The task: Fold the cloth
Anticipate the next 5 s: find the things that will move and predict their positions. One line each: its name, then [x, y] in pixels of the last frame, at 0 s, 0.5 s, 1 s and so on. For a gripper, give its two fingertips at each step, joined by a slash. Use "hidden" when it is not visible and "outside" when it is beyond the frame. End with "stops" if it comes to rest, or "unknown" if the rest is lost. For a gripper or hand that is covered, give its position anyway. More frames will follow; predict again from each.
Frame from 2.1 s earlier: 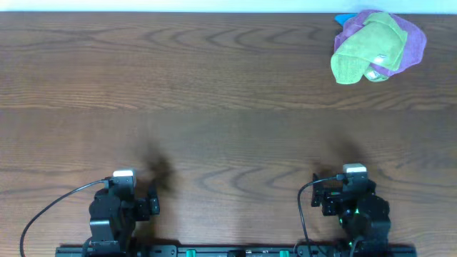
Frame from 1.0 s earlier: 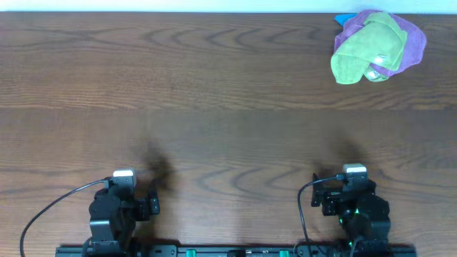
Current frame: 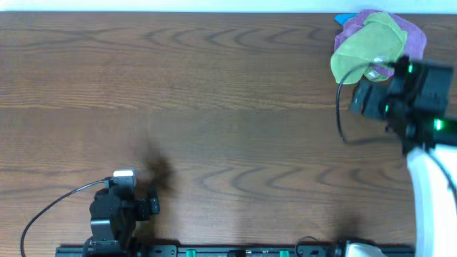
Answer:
robot's right gripper: [356, 86]/[396, 95] [365, 39]/[402, 49] [364, 24]/[398, 32] [372, 27]/[406, 34] [390, 30]/[423, 35] [395, 31]/[410, 33] [395, 32]/[395, 32] [375, 12]/[403, 11] [381, 34]/[412, 35] [384, 30]/[413, 32] [393, 33]/[398, 33]

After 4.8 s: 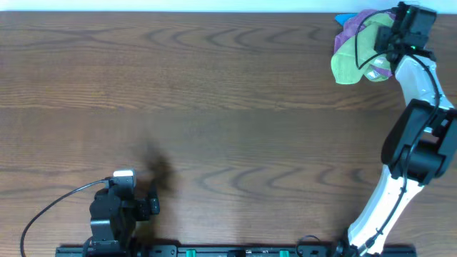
green cloth: [369, 47] [369, 47] [371, 50] [303, 70] [264, 118] [245, 145] [245, 125] [244, 109] stops
robot's left gripper: [119, 183]/[154, 182] [119, 183]/[154, 182] [119, 183]/[154, 182] [119, 183]/[154, 182] [119, 183]/[154, 182] [119, 183]/[154, 182] [119, 183]/[154, 182] [119, 183]/[154, 182] [124, 177]/[158, 176] [131, 161]/[163, 156] [165, 128]/[188, 121]
robot's right gripper: [385, 33]/[405, 34] [394, 36]/[394, 36] [389, 21]/[389, 21] [319, 44]/[319, 44] [262, 105]/[262, 105] [245, 138]/[245, 138] [263, 62]/[286, 54] [281, 74]/[320, 63] [266, 89]/[299, 84] [260, 85]/[288, 82] [265, 84]/[289, 87]

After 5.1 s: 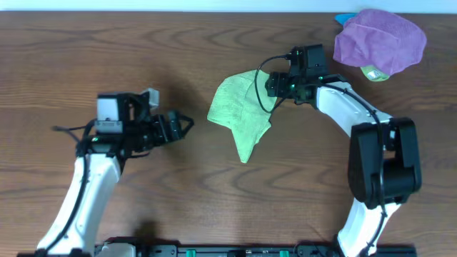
robot's left gripper: [171, 130]/[194, 122] [203, 126]/[225, 123] [200, 130]/[223, 121] [214, 123]/[236, 113] [214, 122]/[234, 109] [218, 121]/[237, 107] [220, 121]/[238, 108] [226, 114]/[229, 112] [227, 108]/[228, 108] [196, 79]/[196, 79] [200, 92]/[210, 82]
robot's right gripper: [267, 84]/[289, 87] [269, 82]/[288, 85] [271, 82]/[284, 85] [277, 84]/[277, 84] [278, 84]/[278, 84] [278, 84]/[278, 84] [278, 84]/[278, 84] [278, 84]/[278, 84] [278, 86]/[278, 86] [278, 86]/[278, 86] [277, 80]/[277, 80]

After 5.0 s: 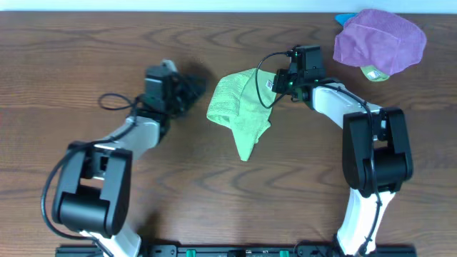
green cloth: [243, 106] [244, 108] [244, 108] [245, 108] [243, 101] [234, 82] [236, 85] [236, 101] [235, 118] [230, 118] [224, 110]
robot's left gripper: [200, 92]/[210, 82] [217, 116]/[234, 99] [224, 122]/[242, 106] [223, 112]/[236, 100] [222, 86]/[222, 85] [202, 48]/[202, 48] [198, 61]/[199, 60] [192, 91]/[193, 91] [184, 112]/[185, 112] [178, 105]/[178, 105] [183, 87]/[184, 87]
robot's right gripper: [277, 80]/[277, 80] [277, 84]/[277, 84] [277, 84]/[277, 84] [277, 84]/[277, 84] [277, 78]/[277, 78] [280, 58]/[280, 58] [287, 60]/[287, 60] [283, 78]/[283, 78] [295, 92]/[295, 92] [291, 83]/[291, 83] [279, 65]/[279, 65]

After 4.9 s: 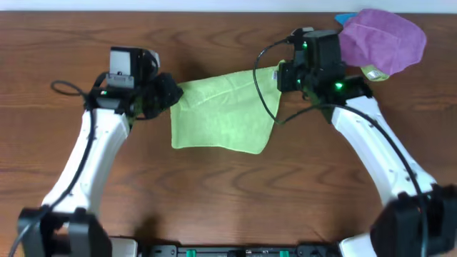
green cloth: [224, 111] [224, 106] [224, 106] [224, 106] [224, 106] [224, 106] [224, 106] [224, 106] [225, 106] [226, 106] [226, 98]
robot's left gripper: [182, 91]/[182, 90] [187, 80]/[188, 80] [165, 85]/[187, 72] [155, 121]/[181, 105] [161, 136]/[185, 121] [168, 141]/[187, 124] [182, 131]/[190, 123] [186, 128]/[187, 127] [189, 126]/[190, 126] [192, 123]/[192, 122] [190, 117]/[190, 116]
robot's right gripper: [282, 67]/[282, 67] [271, 57]/[272, 57] [263, 61]/[287, 59] [274, 93]/[294, 97] [264, 113]/[282, 119] [263, 113]/[280, 119] [263, 113]/[278, 119] [259, 119]/[276, 124] [261, 134]/[276, 142] [263, 134]/[263, 134] [264, 122]/[264, 122]

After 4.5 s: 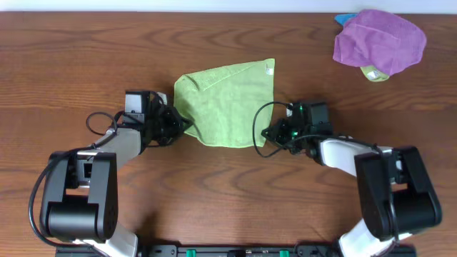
green cloth: [226, 106] [226, 98] [226, 91] [224, 76] [217, 59] [226, 58] [230, 79] [228, 96] [228, 113] [229, 111] [230, 109]
robot's left gripper: [192, 123]/[192, 122] [190, 117]/[190, 116] [185, 87]/[185, 87] [173, 61]/[173, 61] [168, 49]/[168, 49] [175, 43]/[175, 43] [179, 73]/[180, 73] [180, 116]/[181, 115] [180, 146]/[181, 145] [182, 159]/[183, 159] [184, 133]/[185, 132]
robot's right gripper: [263, 134]/[263, 134] [264, 122]/[264, 122] [267, 93]/[267, 93] [271, 56]/[271, 56] [272, 36]/[272, 36] [278, 36]/[278, 36] [278, 66]/[278, 66] [280, 98]/[280, 98] [279, 130]/[279, 130] [280, 144]/[280, 144] [279, 113]/[279, 113]

